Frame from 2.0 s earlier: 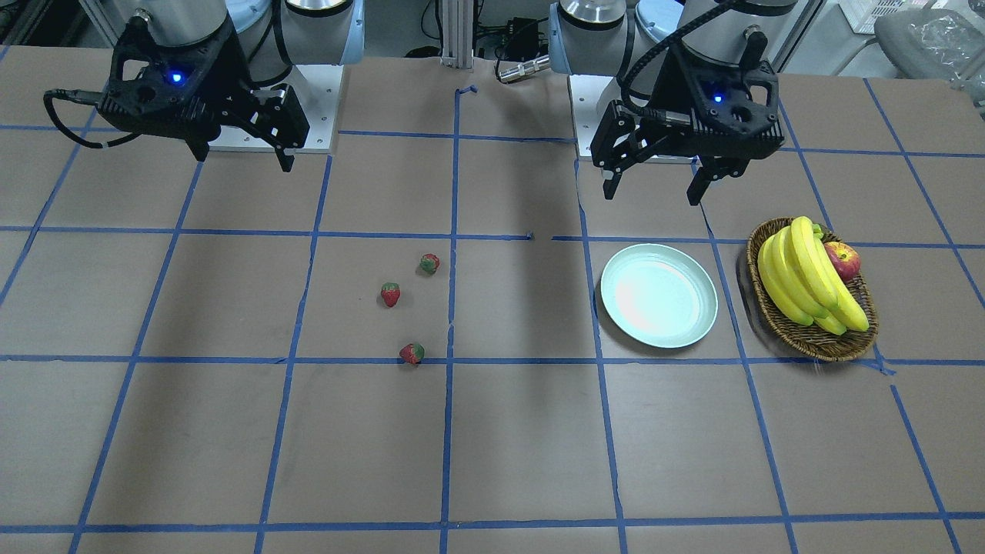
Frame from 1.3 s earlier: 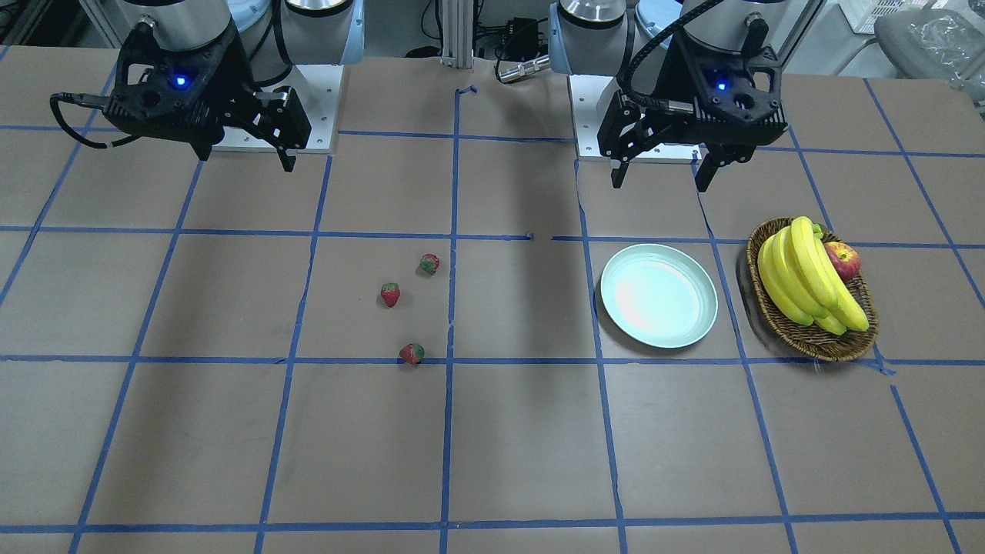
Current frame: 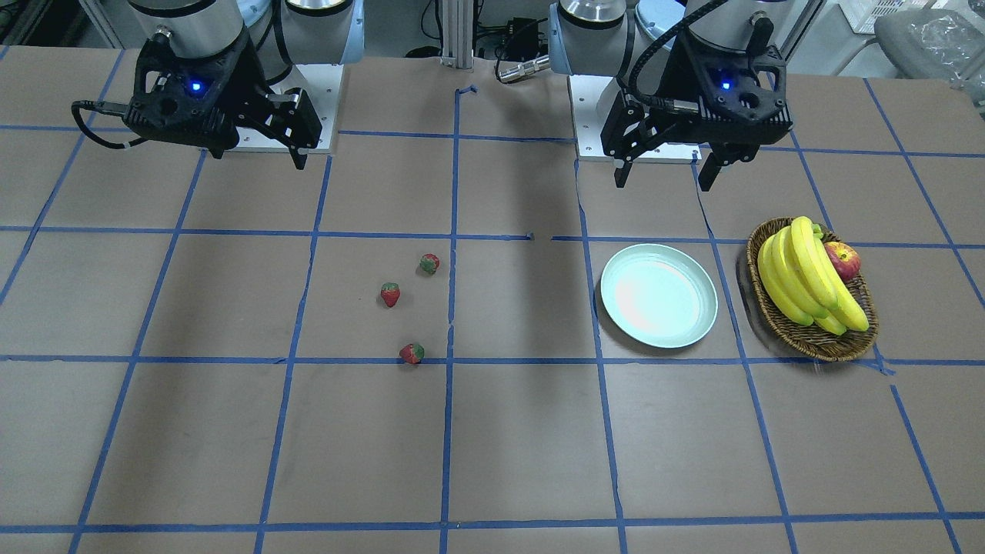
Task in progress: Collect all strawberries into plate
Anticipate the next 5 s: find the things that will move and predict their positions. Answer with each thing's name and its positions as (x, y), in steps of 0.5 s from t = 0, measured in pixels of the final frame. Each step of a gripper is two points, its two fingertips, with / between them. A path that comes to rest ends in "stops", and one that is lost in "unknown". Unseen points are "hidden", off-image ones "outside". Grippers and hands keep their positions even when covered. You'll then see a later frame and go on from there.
red strawberry: (389, 294) (389, 294) (389, 294) (389, 294) (389, 294) (389, 294) (389, 294) (389, 294) (434, 288) (476, 282) (488, 289)
robot's right gripper: (300, 165)/(225, 155) (341, 213)/(272, 199) (385, 257)/(326, 244) (401, 284)/(351, 266) (408, 297)/(364, 275) (406, 299)/(364, 278) (405, 298)/(366, 278) (398, 294)/(382, 286) (418, 297)/(401, 291) (491, 279)/(474, 275) (514, 286)/(497, 282)

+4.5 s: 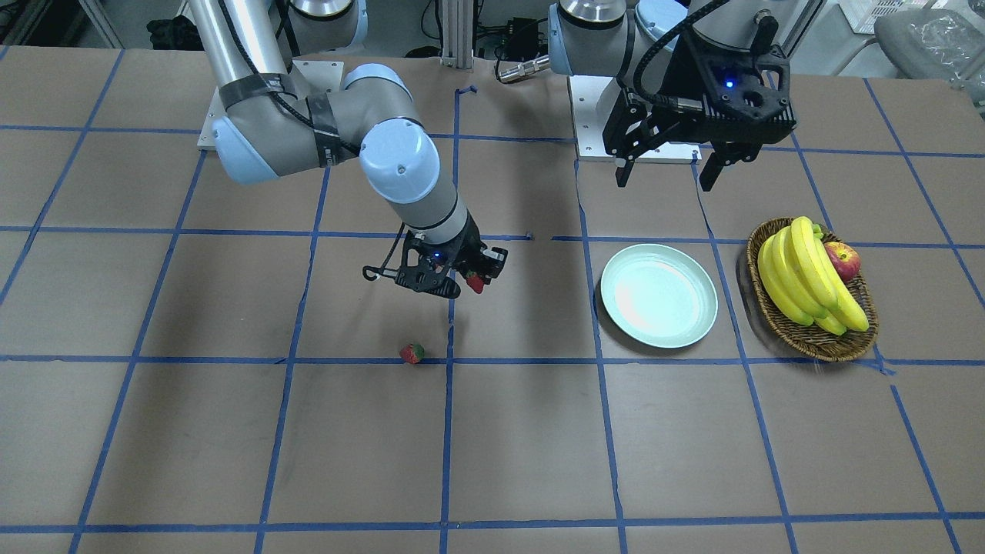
red strawberry: (476, 282) (487, 289) (499, 296) stops
red strawberry: hidden hidden hidden hidden hidden hidden (439, 267) (463, 272) (482, 276) stops
robot's right gripper: (488, 280)/(471, 276) (514, 286)/(498, 282) (516, 291)/(477, 281) (462, 270)/(417, 246) (448, 258)/(409, 229) (447, 266)/(411, 238) (437, 264)/(425, 255) (464, 270)/(452, 262) (500, 275)/(488, 268) (506, 278)/(478, 262) (478, 300)/(438, 274)

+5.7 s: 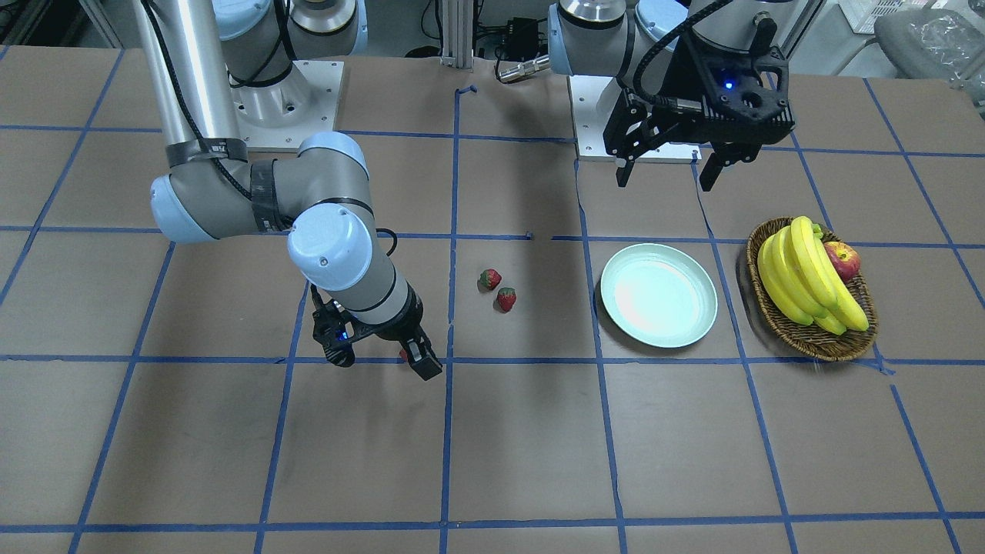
red strawberry: (411, 354) (412, 354) (413, 354) (419, 351) (444, 336) (469, 321) (491, 308) (491, 309) (491, 309) (491, 309) hidden
robot's left gripper: (705, 191)/(628, 188) (705, 191)/(628, 188) (705, 191)/(628, 188) (705, 191)/(628, 188) (705, 191)/(628, 188) (705, 191)/(628, 188) (705, 191)/(628, 188) (705, 191)/(628, 187) (694, 204)/(620, 202) (658, 258)/(594, 257) (585, 315)/(528, 315)
robot's right gripper: (436, 367)/(416, 321) (418, 389)/(402, 342) (415, 382)/(402, 343) (415, 368)/(409, 352) (454, 339)/(446, 323) (488, 319)/(479, 304) (490, 320)/(476, 296) (485, 319)/(459, 277) (421, 285)/(378, 250) (340, 228)/(275, 221) (290, 184)/(216, 184)

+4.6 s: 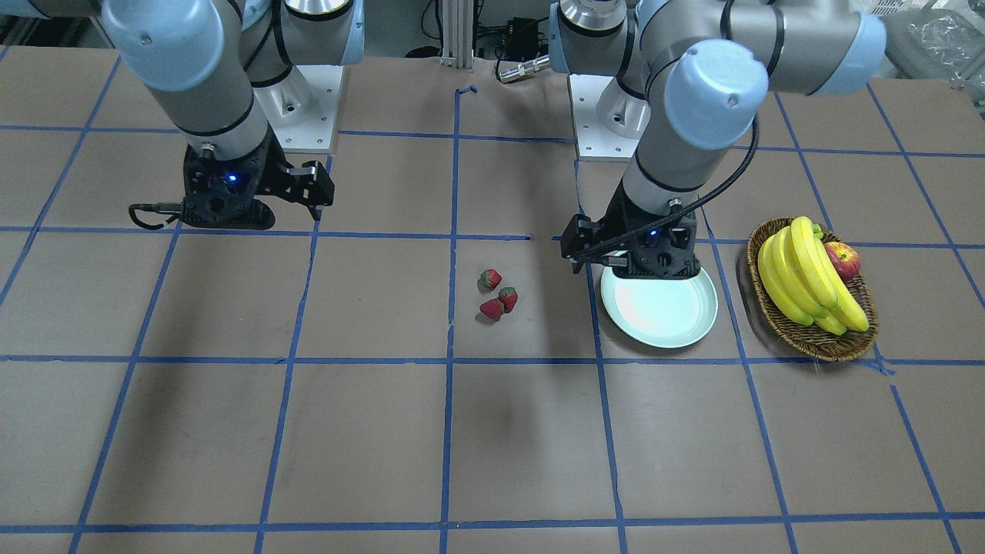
red strawberry: (491, 309) hidden hidden (491, 309) hidden hidden hidden (634, 300) (633, 305) (632, 311) (631, 315)
robot's left gripper: (644, 271)/(581, 271) (571, 323)/(515, 322) (531, 321)/(478, 313) (528, 316)/(478, 302) (519, 316)/(485, 305) (510, 318)/(492, 313) (555, 326)/(536, 322) (632, 303)/(614, 302) (650, 292)/(618, 291) (618, 290)/(568, 297) (543, 288)/(498, 305)
robot's right gripper: (320, 217)/(253, 214) (285, 181)/(210, 180) stops

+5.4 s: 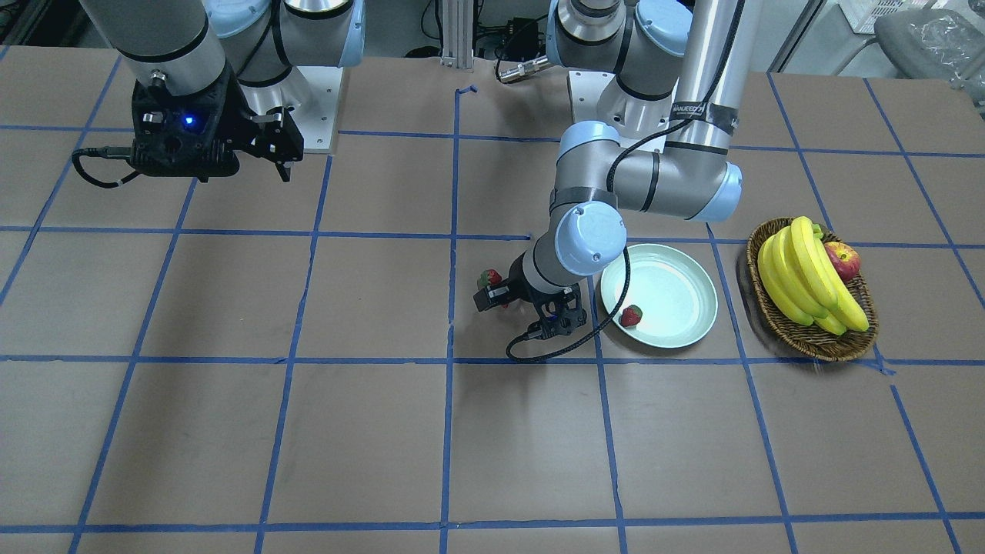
red strawberry: (500, 297) hidden hidden (615, 302) (642, 291) (656, 288) stops
robot's left gripper: (529, 292)/(486, 307) (513, 299)/(493, 306) (532, 305)/(515, 309) (636, 303)/(617, 303) (671, 286)/(647, 283) (647, 283)/(599, 287) (553, 278)/(507, 295) (521, 275)/(475, 291) (524, 275)/(482, 288) (512, 279)/(472, 291) (509, 282)/(482, 289)
robot's right gripper: (285, 177)/(210, 178) (282, 178)/(207, 178) (275, 179)/(199, 177) (272, 194)/(194, 193) (290, 198)/(213, 199) stops

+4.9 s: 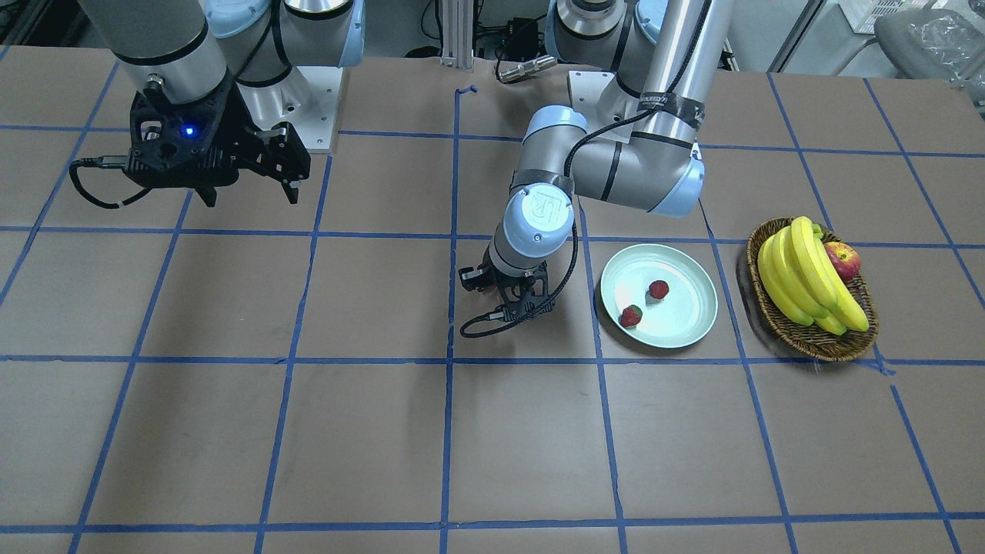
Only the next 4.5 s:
robot's left gripper: (511, 281)/(477, 290) (514, 287)/(496, 290) (609, 290)/(589, 291) (662, 288)/(640, 287) (677, 285)/(621, 283) (660, 233)/(589, 230) (669, 208)/(590, 202) (686, 213)/(608, 202) (687, 206)/(610, 196) (687, 204)/(611, 193)

